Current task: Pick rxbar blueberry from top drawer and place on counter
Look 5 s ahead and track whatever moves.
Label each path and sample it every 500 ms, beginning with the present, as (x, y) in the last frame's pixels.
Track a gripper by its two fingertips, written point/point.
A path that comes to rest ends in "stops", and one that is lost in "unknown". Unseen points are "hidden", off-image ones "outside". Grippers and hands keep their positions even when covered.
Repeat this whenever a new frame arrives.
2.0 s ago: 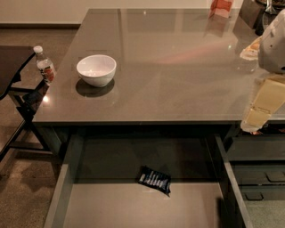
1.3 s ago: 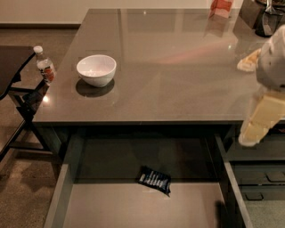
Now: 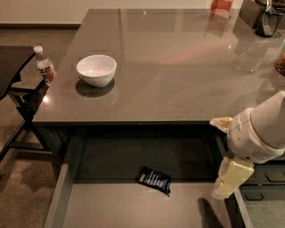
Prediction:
dark blue rxbar snack bar: (155, 180) (155, 180) (155, 180) (155, 180) (155, 180) (155, 180) (155, 180) (155, 180) (155, 180) (153, 182) (149, 188)
white robot gripper with yellow fingers: (210, 122)/(215, 196) (199, 137)/(198, 210) (191, 146)/(187, 216) (184, 153)/(178, 218) (178, 160)/(168, 220) (173, 159)/(158, 215) (167, 158)/(148, 210) (165, 158)/(147, 211) (163, 159)/(146, 212) (158, 166)/(145, 206) (151, 178)/(145, 199)

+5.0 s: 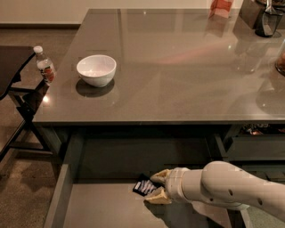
dark blue rxbar snack bar: (149, 188) (152, 182) (153, 181) (158, 173) (164, 169) (170, 170) (174, 184) (176, 183) stops
white robot gripper with yellow fingers: (151, 178)/(145, 199) (153, 172)/(147, 191) (154, 171)/(148, 188) (154, 172)/(154, 176) (162, 166)/(162, 171) (168, 152)/(168, 157) (172, 121)/(171, 127) (166, 93)/(165, 99) (163, 84)/(163, 90) (169, 87)/(164, 109) (184, 96)/(168, 167)

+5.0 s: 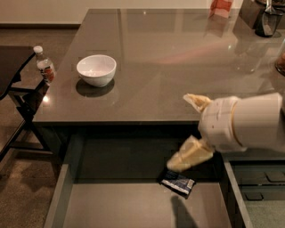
white robot gripper with yellow fingers: (184, 96)/(168, 167) (192, 109)/(174, 185) (198, 119)/(179, 194) (203, 129)/(183, 199) (203, 135)/(183, 201) (199, 141)/(181, 204) (192, 151)/(178, 212) (188, 156)/(174, 215) (185, 160)/(171, 217) (185, 162)/(169, 218) (187, 163)/(170, 217)

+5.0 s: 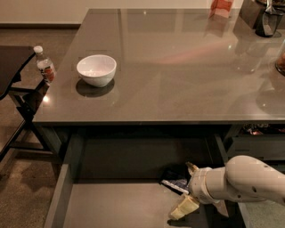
dark blue rxbar snack bar: (177, 183) (177, 183) (175, 184) (173, 185) (173, 185) (173, 185) (172, 183) (173, 164) (175, 128) (173, 118) (164, 88)
white robot gripper with yellow fingers: (187, 163)/(170, 217) (183, 168)/(169, 209) (179, 173)/(169, 199) (177, 175)/(169, 193) (177, 175)/(169, 193) (177, 175)/(170, 194) (175, 172)/(171, 193) (176, 153)/(171, 176) (179, 117)/(172, 141) (176, 107)/(169, 131) (169, 77)/(162, 101)

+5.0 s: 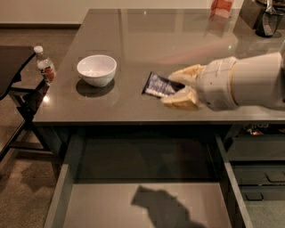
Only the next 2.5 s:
dark blue rxbar snack bar: (164, 88) (153, 70) (142, 68) (140, 72) stops
white robot gripper with yellow fingers: (169, 77)/(162, 101) (159, 61)/(151, 81) (148, 59)/(139, 77) (146, 65)/(138, 80) stops

